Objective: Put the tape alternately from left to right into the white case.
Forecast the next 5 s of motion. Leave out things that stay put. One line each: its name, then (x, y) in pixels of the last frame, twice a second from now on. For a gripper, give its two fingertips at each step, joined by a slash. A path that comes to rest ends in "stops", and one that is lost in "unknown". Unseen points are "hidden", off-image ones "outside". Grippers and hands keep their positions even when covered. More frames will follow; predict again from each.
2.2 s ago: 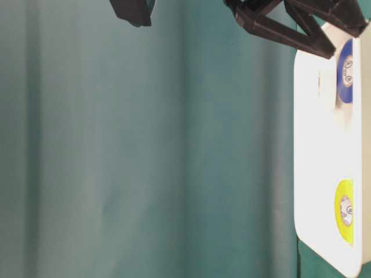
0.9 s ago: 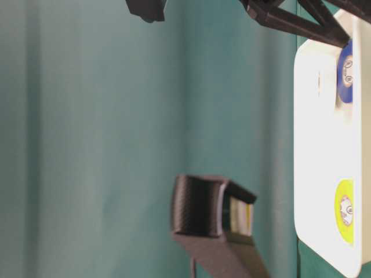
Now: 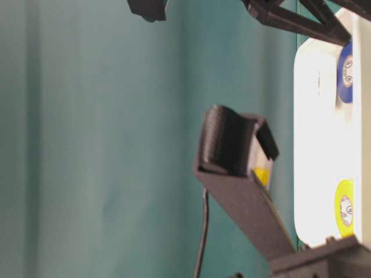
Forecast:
red tape roll: hidden hidden hidden hidden hidden hidden hidden hidden hidden (365, 242) (347, 233)
left gripper: outside outside outside outside outside outside outside outside outside (364, 248)/(359, 243) (345, 238)/(341, 234)
right gripper: (370, 20)/(348, 43) (370, 10)/(356, 35) (370, 9)/(357, 34) (370, 9)/(357, 34) (370, 9)/(358, 34) (370, 9)/(358, 33) (370, 8)/(359, 32) (370, 7)/(360, 31) stops

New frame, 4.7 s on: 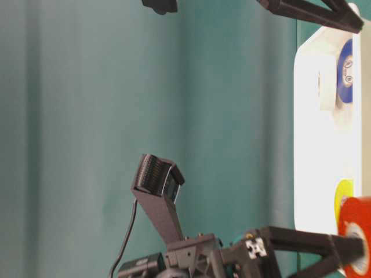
red tape roll: (365, 242) (337, 228) (309, 214) (305, 211) (311, 208) (321, 204) (328, 200) stops
left gripper: (364, 248)/(359, 243) (335, 232)/(332, 229) (306, 217)/(304, 214) (303, 212)/(301, 210) (305, 213)/(302, 211) (303, 217)/(298, 215) (305, 225)/(294, 221) (326, 247)/(300, 234) (351, 264)/(322, 245) (365, 274)/(335, 254) (367, 274)/(340, 254)
right gripper: (370, 5)/(361, 30) (370, 5)/(362, 29) (370, 4)/(362, 28) (370, 4)/(362, 29) (370, 5)/(361, 29) (370, 6)/(360, 31) (370, 8)/(359, 32) (370, 11)/(357, 35) (370, 13)/(355, 36) (370, 13)/(355, 36) outside

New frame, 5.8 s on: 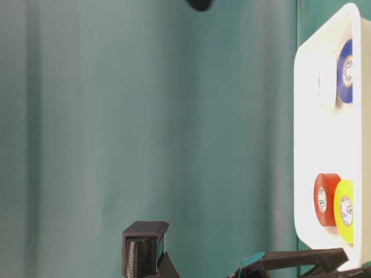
black tape roll: hidden hidden hidden hidden hidden (350, 74) (320, 106) (318, 135) (332, 142) (349, 142) (350, 146)
right gripper: outside outside outside outside outside (342, 80)/(324, 84) (313, 108)/(302, 107) (315, 136)/(305, 134) (330, 143)/(320, 141) (340, 149)/(332, 146) (341, 147)/(333, 145)

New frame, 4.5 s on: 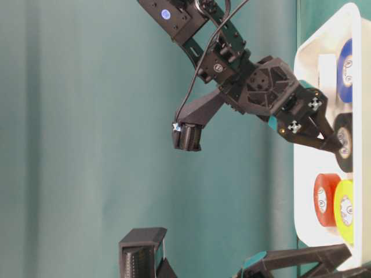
left gripper: (370, 272)/(351, 252) (370, 272)/(351, 252) (370, 272)/(351, 252) (370, 262)/(346, 244) (370, 247)/(361, 226) (370, 229)/(370, 204) outside outside outside outside outside
right gripper: (340, 149)/(333, 147) (341, 147)/(333, 145) (313, 121)/(291, 119) (340, 80)/(313, 88) (348, 64)/(320, 76) (352, 55)/(323, 69) (356, 52)/(326, 66) stops

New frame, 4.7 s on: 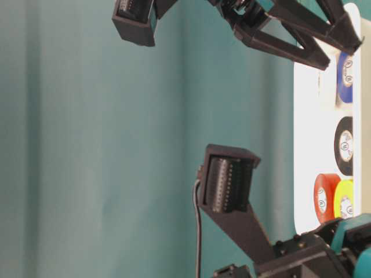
teal tape roll: hidden hidden hidden hidden (336, 189) (295, 170) (295, 146) (299, 142) (314, 136) (326, 132) (328, 131)
left gripper: outside outside (370, 240)/(370, 226) (370, 228)/(363, 213) (350, 204)/(335, 192) (308, 173)/(294, 170) (311, 148)/(295, 145) (314, 142)/(299, 141) (319, 142)/(295, 141) (324, 150)/(293, 146) (326, 163)/(295, 155)
right gripper: (356, 52)/(327, 67) (356, 52)/(327, 67) (356, 52)/(327, 67) (356, 52)/(327, 67) (356, 52)/(327, 67) (357, 51)/(328, 66) (363, 45)/(333, 63) (370, 37)/(341, 55) stops

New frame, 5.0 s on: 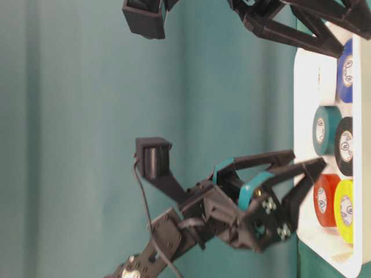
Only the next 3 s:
left gripper: (326, 163)/(294, 155) (363, 198)/(326, 180) (370, 223)/(352, 199) (370, 247)/(340, 218) (365, 270)/(327, 236) (348, 277)/(312, 255) (333, 277)/(298, 272)
right gripper: (370, 37)/(341, 55) (370, 37)/(341, 55) (370, 37)/(341, 55) (350, 25)/(322, 45) (329, 12)/(305, 34) (313, 2)/(290, 11) outside

